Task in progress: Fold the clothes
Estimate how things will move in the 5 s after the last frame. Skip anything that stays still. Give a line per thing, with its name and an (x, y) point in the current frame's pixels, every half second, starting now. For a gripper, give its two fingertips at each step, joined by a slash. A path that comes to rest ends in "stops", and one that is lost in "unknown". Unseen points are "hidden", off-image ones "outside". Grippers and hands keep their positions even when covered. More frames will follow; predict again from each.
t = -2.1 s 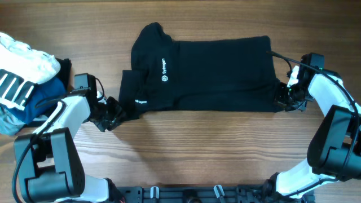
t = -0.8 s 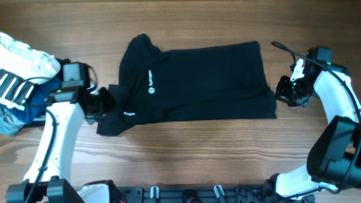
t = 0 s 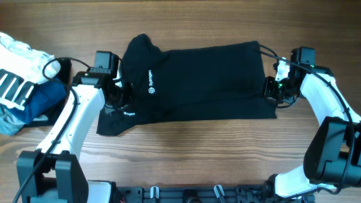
black t-shirt with white logo: (188, 86) (188, 86) (188, 86) (188, 86) (188, 86) (188, 86) (188, 89) (189, 96) (189, 101) stops
robot's left gripper: (124, 107)/(138, 101) (129, 114)/(132, 113) (114, 92)/(126, 82) (118, 109)/(134, 100) (136, 106)/(136, 106) (121, 94)/(131, 80) (116, 122)/(129, 111) (117, 138)/(122, 134) (98, 109)/(121, 93) (117, 60)/(138, 53) (133, 57)/(142, 55)
robot's right gripper: (262, 96)/(264, 96) (262, 96)/(264, 96) (262, 96)/(264, 97) (262, 97)/(264, 97) (263, 97)/(264, 97) (263, 97)/(265, 98) (267, 101)/(275, 104) (273, 123)/(273, 123) (266, 98)/(290, 110) (258, 96)/(281, 105) (258, 96)/(278, 105)

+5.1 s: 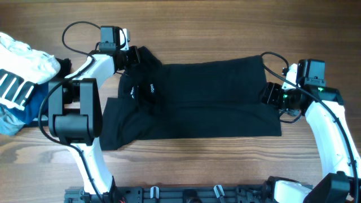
black t-shirt with white logo: (189, 101) (189, 101) (189, 101) (189, 101) (188, 105) (187, 113) (186, 120) stops
robot's left gripper: (138, 58)/(138, 58) (132, 65)/(132, 65) (133, 69)/(133, 69) (132, 68)/(133, 68) (131, 62)/(131, 62) (125, 100)/(126, 100) (120, 117)/(120, 117) (116, 131)/(124, 126) (112, 112)/(123, 106) (117, 127)/(117, 127) (104, 135)/(116, 127)
robot's right gripper: (259, 96)/(277, 103) (260, 67)/(277, 72) (248, 51)/(262, 56) (257, 57)/(257, 58) (269, 67)/(269, 67) (285, 89)/(285, 89) (279, 107)/(284, 108) (277, 107)/(285, 108) (271, 104)/(281, 106) (271, 104)/(282, 106) (276, 104)/(290, 108)

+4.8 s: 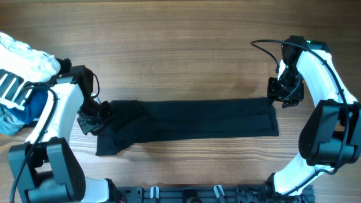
black t-shirt with white logo: (185, 121) (185, 121) (185, 121) (191, 121) (191, 120) (187, 120) (185, 120) (185, 120) (185, 120) (186, 119) (161, 112)
robot's left gripper: (106, 135)/(115, 129) (106, 117)/(118, 109) (107, 115)/(119, 106) (107, 116)/(119, 107) (107, 116)/(119, 107) (107, 116)/(119, 108) (107, 117)/(119, 108) (106, 121)/(121, 110) (117, 128)/(134, 117) (137, 133)/(152, 126) (121, 117)/(122, 116)
robot's right gripper: (270, 104)/(283, 107) (273, 100)/(295, 108) (256, 113)/(275, 119) (274, 114)/(275, 114) (257, 99)/(257, 99) (221, 100)/(222, 100) (213, 109)/(224, 109) (207, 112)/(215, 111) (204, 100)/(221, 99) (208, 102)/(225, 101) (229, 99)/(245, 100)

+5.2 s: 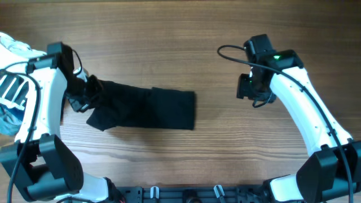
black t-shirt with white logo: (144, 107) (163, 110) (164, 110) (164, 110) (171, 106) (195, 96) (195, 97) (195, 103) (195, 103) (199, 107) (120, 48)
robot's left gripper: (105, 104)/(106, 103) (164, 107)/(165, 107) (190, 97)/(200, 95) (125, 79)/(136, 72) (125, 81)/(137, 74) (151, 65)/(165, 61) (163, 86)/(171, 85) (159, 120)/(163, 119) (158, 80)/(179, 77) (195, 97)/(198, 97) (122, 46)/(122, 46)
robot's right gripper: (243, 94)/(260, 97) (248, 96)/(265, 98) (243, 96)/(260, 97) (185, 92)/(199, 87) (204, 86)/(204, 86) (221, 85)/(231, 85) (202, 98)/(211, 97) (205, 84)/(219, 83) (231, 77)/(254, 78) (234, 83)/(257, 85) (236, 84)/(260, 86)

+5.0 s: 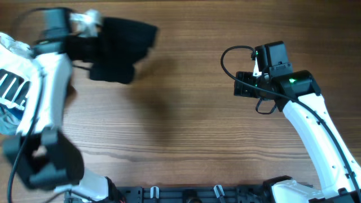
black t-shirt with white logo: (120, 48) (14, 61) (12, 73) (12, 74) (10, 77) stops
robot's left gripper: (122, 46)/(122, 46) outside outside outside outside/(3, 49) (92, 62)/(119, 54) (94, 84)/(126, 81) (95, 131)/(127, 131) (96, 135)/(127, 135) stops
robot's right gripper: (236, 84)/(260, 86) (237, 84)/(260, 86) (237, 84)/(260, 86) (237, 85)/(261, 88) (233, 81)/(262, 85) (241, 60)/(270, 65) (266, 95)/(298, 100) (265, 111)/(295, 118) (262, 105)/(294, 105) (253, 104)/(284, 101) (253, 105)/(283, 101)

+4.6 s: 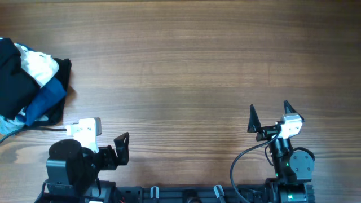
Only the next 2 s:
robot's left gripper: (96, 135)/(127, 135) (96, 135)/(127, 135) (96, 124)/(127, 125) (99, 107)/(128, 109) (100, 107)/(128, 109)

